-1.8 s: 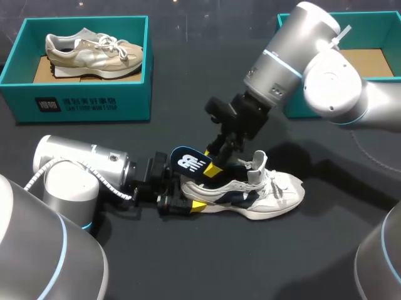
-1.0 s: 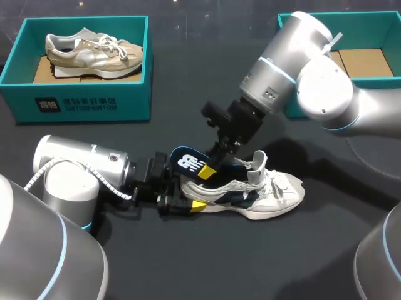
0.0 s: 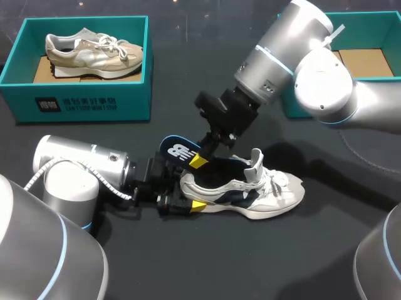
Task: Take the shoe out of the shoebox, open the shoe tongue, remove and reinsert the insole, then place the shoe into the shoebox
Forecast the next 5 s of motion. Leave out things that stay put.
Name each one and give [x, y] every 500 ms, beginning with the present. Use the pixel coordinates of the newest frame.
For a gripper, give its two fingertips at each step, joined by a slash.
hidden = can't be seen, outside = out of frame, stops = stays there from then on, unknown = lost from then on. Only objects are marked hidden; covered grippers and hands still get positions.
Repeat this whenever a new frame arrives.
black and blue insole: [214, 167] [212, 152] [211, 137] [220, 133] [241, 137] [258, 148] [274, 161] [279, 167] [283, 170] stops
robot's right gripper: [192, 168]/[191, 167] [182, 138]/[181, 137] [189, 137]/[188, 136] [210, 131]/[209, 129] [222, 131]/[221, 129] [245, 146]/[244, 144] [260, 147]/[259, 146] [266, 154]/[265, 152] [269, 156]/[269, 154] stops

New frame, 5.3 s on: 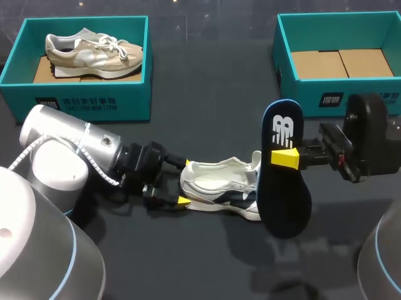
robot's left gripper: [196, 175]/[191, 203] [186, 169]/[178, 198] [183, 167]/[175, 197] [184, 162]/[176, 192] [185, 161]/[179, 191] [190, 158]/[186, 188] [202, 150]/[197, 181] [218, 145]/[215, 176] [229, 152]/[228, 173] [231, 161]/[230, 180] [232, 170]/[231, 182]

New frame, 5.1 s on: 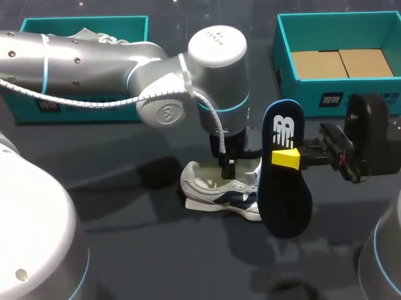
white sneaker: [242, 189] [241, 191] [233, 191] [225, 191] [218, 192] [214, 200] [211, 202] [215, 204] stops
robot's left gripper: [231, 173]/[230, 181] [232, 177]/[231, 178] [228, 173]/[227, 174] [226, 168]/[225, 169] [223, 176]/[222, 176] [222, 182]/[220, 183] [221, 187]/[219, 187] [225, 189]/[224, 189] [230, 192]/[228, 191] [258, 177]/[232, 180] [269, 134]/[234, 148]

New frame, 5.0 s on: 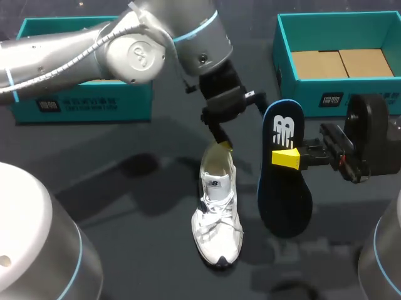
black and blue insole: [284, 171] [284, 171] [284, 171] [296, 160] [313, 140] [312, 131] [314, 123] [315, 115] [312, 106] [300, 99] [291, 98]
robot's left gripper: [269, 134]/[234, 148] [271, 124]/[239, 144] [270, 112]/[244, 139] [262, 100]/[243, 130] [247, 88]/[235, 121] [245, 84]/[234, 112] [242, 93]/[235, 119] [241, 84]/[233, 110] [243, 79]/[235, 107] [248, 76]/[240, 105] [262, 78]/[252, 107]
robot's right gripper: [270, 158]/[270, 156] [271, 158]/[270, 156] [270, 158]/[270, 156] [278, 151]/[278, 150] [303, 122]/[302, 121] [308, 98]/[306, 97] [308, 90]/[307, 90] [301, 87]/[300, 88] [296, 78]/[295, 79] [287, 71]/[286, 72] [272, 72]/[271, 74]

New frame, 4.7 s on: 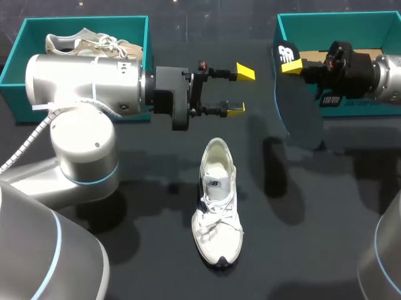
black and blue insole: [296, 97] [287, 98] [281, 96] [276, 97] [275, 97] [273, 96] [271, 96] [250, 107] [226, 107] [214, 95] [208, 82]
robot's left gripper: [253, 78]/[244, 106] [266, 80]/[255, 108] [270, 83]/[261, 104] [272, 88]/[268, 98] [271, 91]/[269, 98] [265, 97]/[265, 98] [265, 95]/[265, 97] [244, 104]/[244, 106] [221, 102]/[220, 104] [207, 92]/[206, 95] [201, 85]/[201, 88]
robot's right gripper: [282, 69]/[282, 70] [271, 72]/[270, 73] [264, 70]/[264, 71] [259, 71]/[259, 72] [256, 73]/[255, 74] [255, 72]/[255, 73] [256, 70]/[255, 75] [280, 67]/[270, 93] [287, 66]/[277, 95] stops

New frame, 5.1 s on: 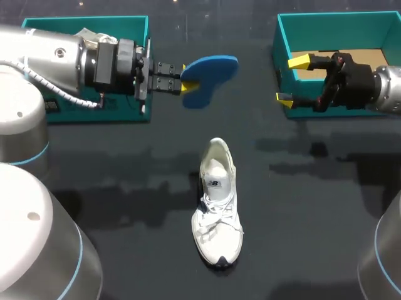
black and blue insole: [207, 79] [206, 73] [206, 69] [204, 64] [202, 68] [197, 77] [193, 88] [193, 93] [194, 96] stops
robot's left gripper: [200, 82]/[200, 85] [197, 77]/[197, 79] [199, 73]/[199, 75] [198, 65]/[198, 66] [196, 60]/[196, 60] [192, 65]/[192, 63] [189, 76]/[189, 74] [184, 84]/[184, 82] [187, 86]/[187, 84] stops
robot's right gripper: [287, 66]/[277, 94] [287, 66]/[277, 94] [287, 66]/[277, 95] [287, 66]/[277, 95] [287, 66]/[277, 94] [287, 66]/[277, 95] [287, 66]/[277, 95] [287, 66]/[277, 95] [287, 57]/[282, 88] [269, 26]/[277, 62] outside/[267, 33]

